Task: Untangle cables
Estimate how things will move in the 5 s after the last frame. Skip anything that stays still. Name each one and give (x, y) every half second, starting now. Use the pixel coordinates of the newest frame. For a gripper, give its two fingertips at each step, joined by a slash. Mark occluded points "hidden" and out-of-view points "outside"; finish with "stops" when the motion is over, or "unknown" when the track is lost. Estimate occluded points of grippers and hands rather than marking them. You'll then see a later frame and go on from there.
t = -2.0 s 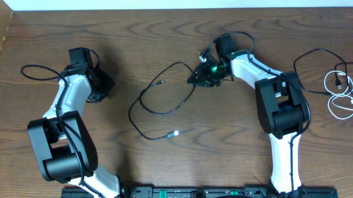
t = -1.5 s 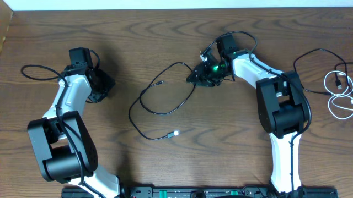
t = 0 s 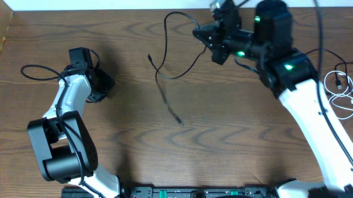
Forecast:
black cable with silver plug: (174, 59) (176, 57) (179, 54) (199, 75) (199, 73) (199, 73) (199, 73) (199, 73) (198, 73) (196, 73) (195, 73)
robot's right gripper: (193, 31)/(193, 31) (200, 29)/(200, 29) (202, 8)/(202, 8) outside (228, 10)/outside (234, 24)/(256, 13) (230, 40)/(247, 34) (235, 53)/(245, 51) (238, 66)/(243, 66) (213, 91)/(215, 91) (178, 115)/(182, 114)

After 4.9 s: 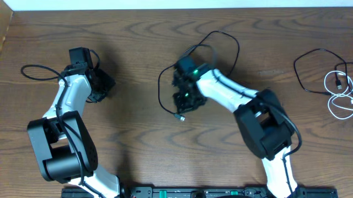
black cable with silver plug: (195, 73) (195, 73) (194, 73) (191, 75) (173, 88) (158, 101) (157, 105) (157, 105) (157, 106) (164, 96) (193, 77)
robot's right gripper: (179, 113)/(182, 113) (197, 77)/(211, 78) (224, 69)/(237, 72) (228, 71)/(228, 71) (207, 90)/(207, 90) (187, 111)/(191, 111) (179, 77)/(190, 72) (177, 74)/(189, 67) (186, 76)/(187, 76) (186, 63)/(186, 63) (206, 9)/(206, 9)

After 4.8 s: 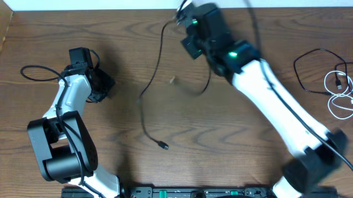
black cable with silver plug: (172, 78) (224, 76) (276, 74) (311, 72) (312, 75) (312, 84) (316, 93) (318, 98) (318, 97) (318, 94) (317, 86)
robot's right gripper: (191, 27)/(191, 27) outside outside outside outside (347, 73)/(347, 73) outside (349, 80)/outside (315, 92)/(327, 103) (297, 94)/(297, 94) (295, 80)/(295, 80)

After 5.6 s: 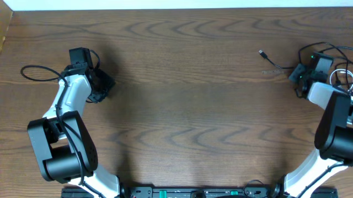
robot's left gripper: (104, 92)/(111, 84) (105, 91)/(110, 85) (115, 88)/(127, 81) (122, 89)/(145, 81) (122, 89)/(145, 81) (123, 89)/(145, 81) (124, 74)/(149, 68) (120, 68)/(146, 63) (122, 80)/(147, 78) (122, 100)/(146, 97) (121, 111)/(145, 109)
robot's right gripper: (299, 72)/(303, 74) (291, 72)/(305, 79) (272, 86)/(292, 98) (273, 78)/(292, 92) stops

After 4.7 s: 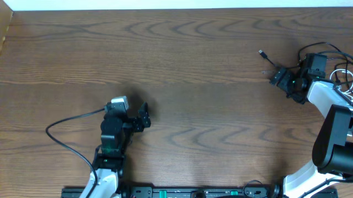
robot's left gripper: (122, 106)/(146, 104) (120, 114)/(144, 112) (115, 117)/(140, 115) (109, 111)/(136, 111) stops
robot's right gripper: (273, 78)/(292, 92) (273, 78)/(292, 92) (273, 78)/(292, 92) (273, 78)/(292, 92) (273, 78)/(292, 92) (273, 78)/(292, 92) (273, 78)/(292, 92) (273, 80)/(292, 95) (282, 86)/(304, 99) (278, 102)/(301, 116) (274, 110)/(295, 122)

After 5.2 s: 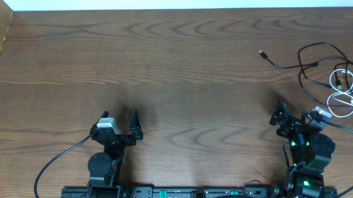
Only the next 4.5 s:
robot's right gripper: (279, 102)/(301, 111) (281, 104)/(304, 110) (278, 107)/(300, 115) (276, 109)/(299, 117) (258, 115)/(287, 110) (258, 116)/(288, 108) (268, 110)/(300, 108) (280, 107)/(311, 113) stops

